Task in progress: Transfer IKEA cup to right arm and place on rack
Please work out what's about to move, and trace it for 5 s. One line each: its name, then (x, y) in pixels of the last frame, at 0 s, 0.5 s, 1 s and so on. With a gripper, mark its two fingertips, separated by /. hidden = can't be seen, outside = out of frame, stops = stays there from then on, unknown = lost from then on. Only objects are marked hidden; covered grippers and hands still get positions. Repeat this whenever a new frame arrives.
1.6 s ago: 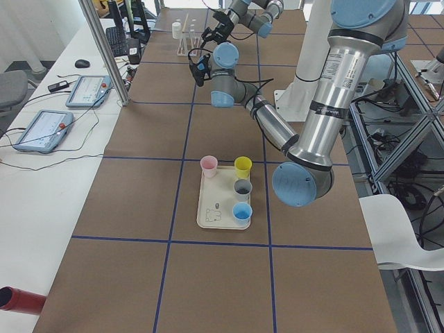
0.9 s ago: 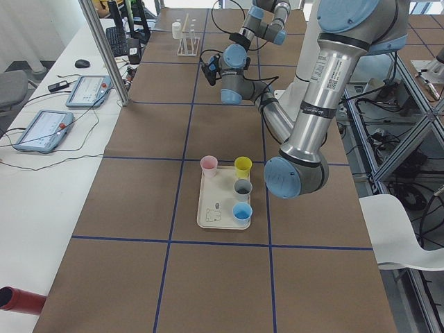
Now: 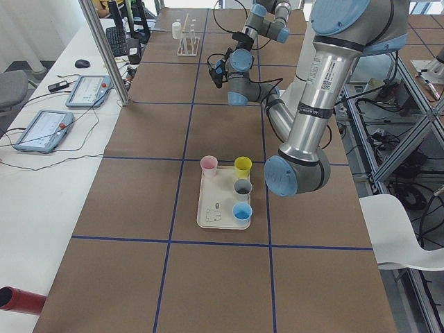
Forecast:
robot's left gripper: (227, 74)/(226, 74) (230, 74)/(230, 73) (233, 74)/(233, 73) (235, 74)/(235, 74) (235, 74)/(235, 74) (235, 74)/(235, 74) (236, 72)/(236, 72) (237, 77)/(234, 64) (228, 86)/(224, 67) (220, 107)/(221, 88) (220, 112)/(222, 93)
robot's right gripper: (242, 74)/(228, 69) (240, 73)/(226, 67) (240, 72)/(226, 66) (241, 70)/(226, 65) (241, 70)/(226, 64) (239, 70)/(227, 65) (239, 69)/(227, 64) (239, 68)/(228, 63) (240, 62)/(229, 58) (223, 51)/(213, 45) (200, 29)/(192, 21)

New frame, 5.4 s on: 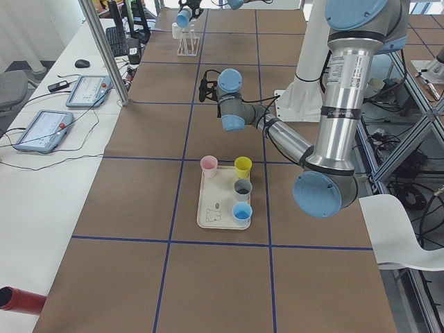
light blue cup: (183, 17) (181, 9) (182, 6) (184, 6) (182, 6) (179, 6) (177, 7) (176, 8) stops
robot's right gripper: (191, 20)/(182, 13) (184, 7)/(174, 3) (191, 1)/outside (190, 1)/outside (187, 3)/(178, 2) (184, 2)/(175, 1) (180, 1)/(171, 0) (179, 3)/(170, 2) (181, 5)/(173, 4) (182, 6)/(174, 6) (183, 8)/(175, 8)

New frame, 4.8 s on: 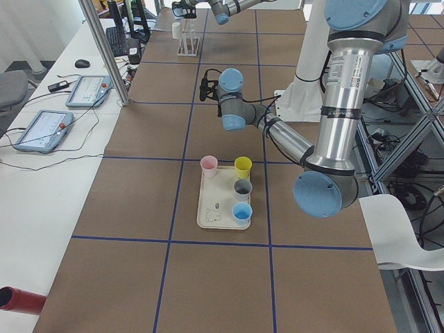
light blue cup: (178, 10) (178, 12) (179, 13) (179, 14) (180, 15) (180, 17) (180, 19) (179, 22) stops
robot's left gripper: (220, 111)/(223, 92) (220, 111)/(223, 92) (220, 111)/(223, 92) (220, 110)/(223, 92) (220, 110)/(223, 92) (220, 110)/(223, 92) (220, 110)/(223, 91) (220, 110)/(223, 91) (221, 110)/(224, 91) (212, 125)/(219, 106) (201, 151)/(212, 135)
robot's right gripper: (183, 8)/(175, 7) (183, 8)/(175, 8) (183, 9)/(175, 9) (184, 9)/(176, 9) (184, 10)/(176, 10) (184, 10)/(176, 11) (186, 10)/(175, 11) (186, 10)/(175, 11) (183, 9)/(172, 7) (189, 15)/(177, 7) (198, 22)/(189, 12)

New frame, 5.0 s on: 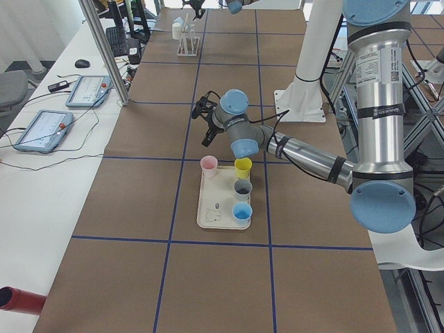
robot's left gripper: (201, 150)/(212, 134) (195, 157)/(206, 141) (194, 164)/(203, 149) (198, 174)/(206, 160) (202, 172)/(207, 164) (204, 169)/(206, 167) (205, 168)/(206, 167) (206, 162)/(206, 161) (202, 129)/(202, 128) (212, 86)/(212, 86) (223, 68)/(223, 67)
robot's right gripper: (198, 22)/(188, 11) (206, 34)/(196, 27) (210, 41)/(199, 35) (211, 42)/(199, 36) (211, 42)/(200, 37) (212, 42)/(200, 37) (212, 42)/(200, 37) (214, 44)/(202, 39) (220, 50)/(207, 46) (228, 62)/(213, 58) (235, 69)/(220, 65)

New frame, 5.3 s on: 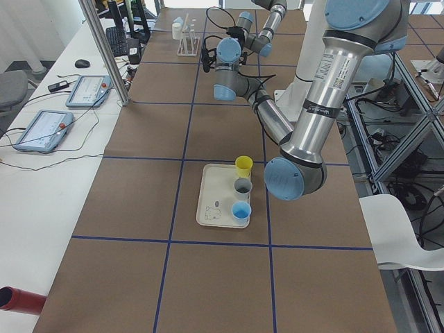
pink cup: hidden hidden hidden hidden hidden hidden hidden hidden (229, 57) (213, 52) (197, 48)
robot's left gripper: (227, 65)/(227, 64) (229, 64)/(229, 63) (229, 65)/(229, 65) (229, 67)/(229, 66) (229, 68)/(229, 67) (228, 68)/(228, 68) (229, 68)/(229, 64) (225, 75)/(226, 56) (219, 83)/(220, 63) (217, 90)/(219, 71) (217, 91)/(219, 72)
robot's right gripper: (237, 69)/(221, 66) (241, 67)/(224, 65) (242, 66)/(226, 64) (243, 66)/(226, 63) (243, 65)/(227, 62) (241, 65)/(228, 63) (241, 64)/(229, 63) (240, 64)/(228, 62) (240, 62)/(228, 60) (231, 59)/(220, 56) (208, 54)/(199, 48)

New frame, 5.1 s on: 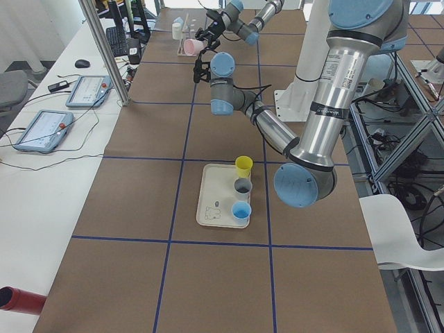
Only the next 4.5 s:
pink cup: (194, 46) (186, 36) (179, 26) (172, 16) (172, 16) (172, 17) (174, 17) (175, 21) (177, 24) (178, 26)
robot's right gripper: (203, 52)/(195, 46) (185, 39)/(178, 31) (181, 28)/(174, 19) (180, 15)/(172, 7) (178, 13)/(170, 9) (179, 12)/(171, 10) (180, 12)/(173, 10) (182, 15)/(174, 15) (183, 17)/(176, 17) (184, 19)/(177, 18)

